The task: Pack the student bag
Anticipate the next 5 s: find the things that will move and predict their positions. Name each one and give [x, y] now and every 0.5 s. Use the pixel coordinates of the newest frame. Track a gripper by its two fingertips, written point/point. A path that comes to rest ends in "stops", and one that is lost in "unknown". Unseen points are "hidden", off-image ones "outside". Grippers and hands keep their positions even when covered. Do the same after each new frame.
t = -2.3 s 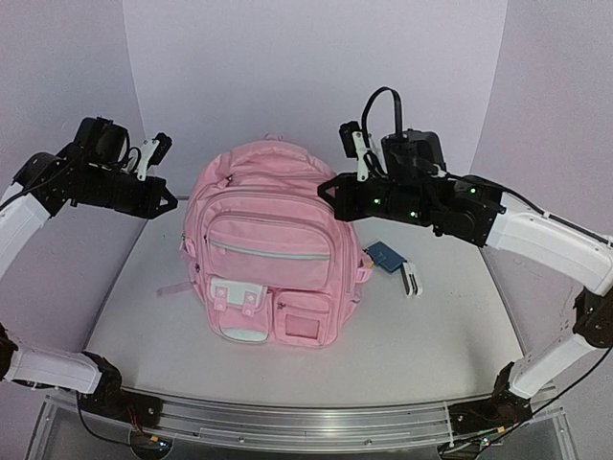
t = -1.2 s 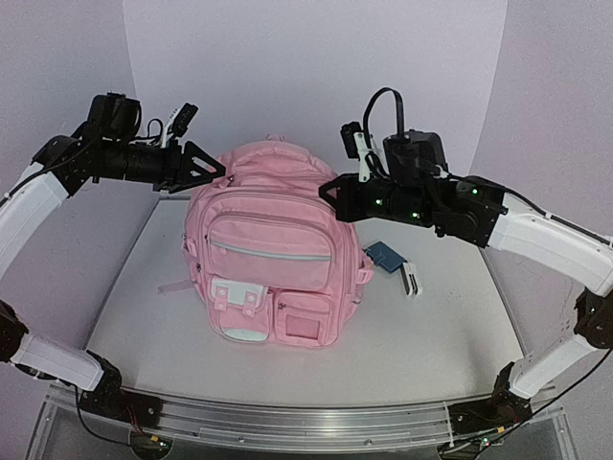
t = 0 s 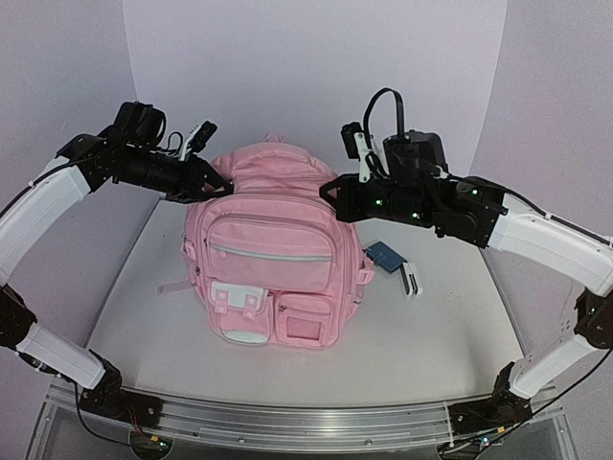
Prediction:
pink backpack: [274, 245] [275, 246] [279, 243] [282, 245] [286, 245] [288, 243] [288, 243] [289, 243] stops
left gripper: [234, 191]/[231, 185] [230, 194]/[228, 191] [201, 193]/[200, 189] [194, 232]/[193, 228] [193, 256]/[192, 252] [205, 267]/[203, 263] [219, 278]/[218, 274] [220, 276]/[219, 272] [221, 273]/[220, 269] [224, 270]/[222, 266] [226, 268]/[224, 263]
right gripper: [319, 193]/[320, 188] [320, 192]/[321, 187] [329, 188]/[330, 183] [336, 187]/[337, 182] [341, 185]/[342, 180] [344, 184]/[345, 179] stops

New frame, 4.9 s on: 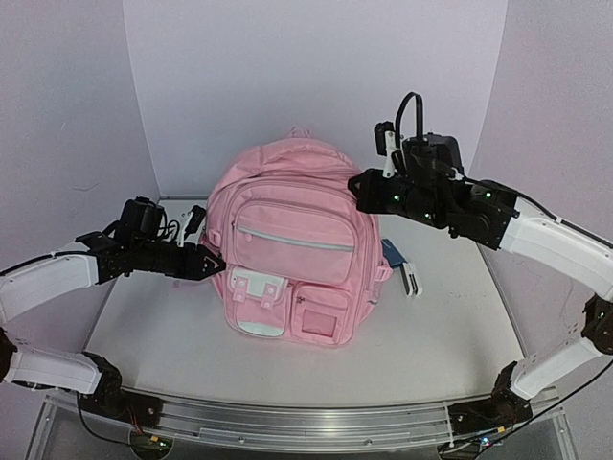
left gripper: [226, 267]/[224, 263] [226, 267]/[224, 263] [226, 263]/[225, 259] [226, 256]/[224, 252] [230, 254]/[228, 250] [233, 255]/[232, 251] [232, 259]/[230, 254] [228, 264]/[226, 260] [221, 256]/[219, 253] [223, 231]/[222, 227] [223, 230]/[221, 227]

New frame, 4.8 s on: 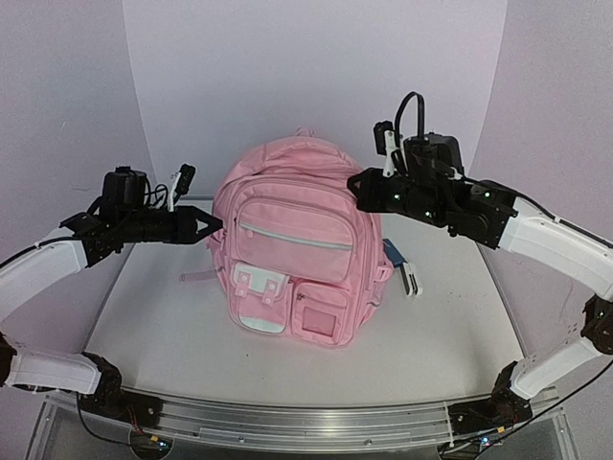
left gripper: [223, 225]/[221, 221] [222, 240]/[221, 237] [216, 248]/[220, 229] [220, 246]/[226, 227] [220, 244]/[223, 231] [225, 239]/[224, 235] [229, 247]/[227, 243] [230, 247]/[228, 243] [228, 241]/[227, 237] [226, 234]/[225, 231] [224, 228]/[223, 225]

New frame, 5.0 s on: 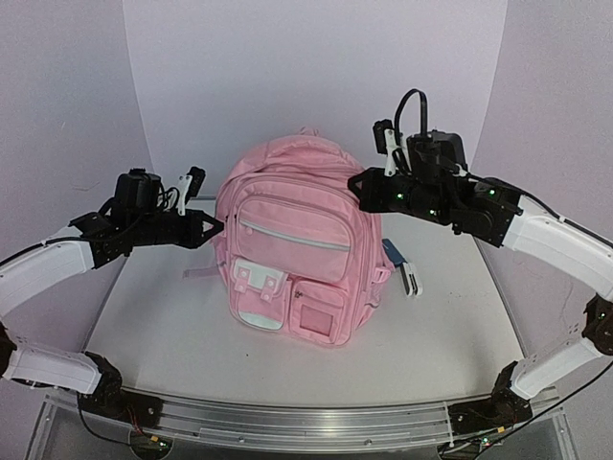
pink backpack: [299, 240] [300, 239] [301, 239] [300, 239] [282, 233] [274, 230] [267, 230] [260, 234] stops
left gripper: [224, 228]/[223, 224] [231, 201]/[230, 197] [240, 176]/[239, 172] [252, 162]/[251, 158] [236, 159]/[234, 154] [222, 166]/[220, 161] [211, 172]/[209, 167] [202, 178]/[201, 174] stops
right gripper: [348, 185]/[349, 180] [346, 185]/[347, 180] [346, 185]/[347, 180] [344, 186]/[345, 181] [320, 173]/[321, 169] [310, 163]/[311, 159] [297, 156]/[307, 146] [276, 152]/[312, 124] [223, 214]/[259, 176] [200, 263]/[206, 216] [202, 267]/[204, 218]

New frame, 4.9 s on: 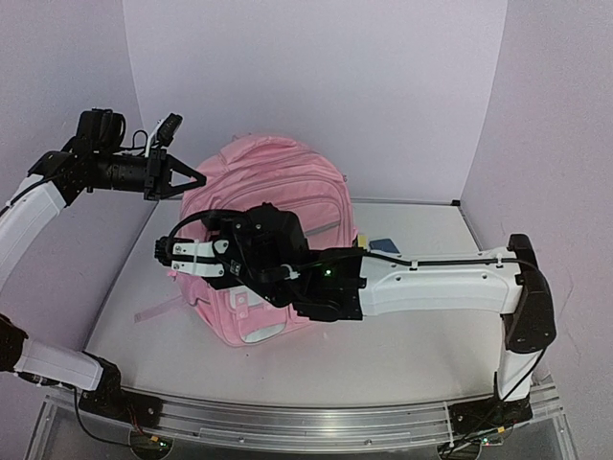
pink backpack: [262, 238] [262, 238] [258, 238] [254, 239] [251, 240] [250, 241] [248, 242] [248, 242] [246, 242] [238, 239] [232, 238]
left gripper: [206, 182]/[205, 177] [204, 181]/[203, 177] [199, 180]/[198, 175] [193, 182]/[192, 178] [187, 187]/[186, 182] [183, 189]/[183, 185] [179, 189]/[178, 184] [177, 187]/[176, 182] [174, 185]/[173, 180] [167, 183]/[166, 178] [162, 183]/[161, 178]
right gripper: [203, 268]/[205, 220] [199, 265]/[201, 213] [194, 251]/[201, 228] [225, 201]/[227, 198] [305, 173]/[307, 169] [325, 181]/[327, 177] [337, 198]/[339, 194] [340, 215]/[342, 211] [345, 230]/[347, 225] [358, 239]/[359, 230] [365, 242]/[366, 232]

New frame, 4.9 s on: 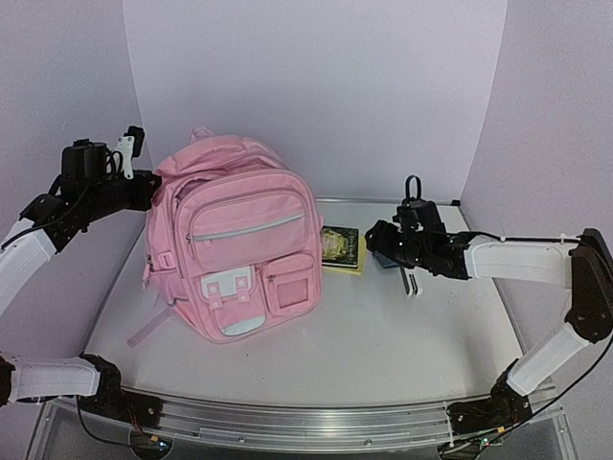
dark book with gold cover art: [335, 246] [335, 246] [334, 246] [329, 246] [324, 246] [338, 238] [352, 232] [343, 254] [339, 267] [341, 270] [343, 274]
right gripper: [366, 245]/[367, 234] [361, 234]/[362, 226] [356, 226]/[356, 221] [350, 230]/[347, 223] [345, 233]/[338, 226] [359, 216]/[355, 210] [373, 199]/[373, 195] [364, 226]/[365, 222] [362, 242]/[363, 238] [369, 255]/[366, 250] [375, 267]/[368, 261]

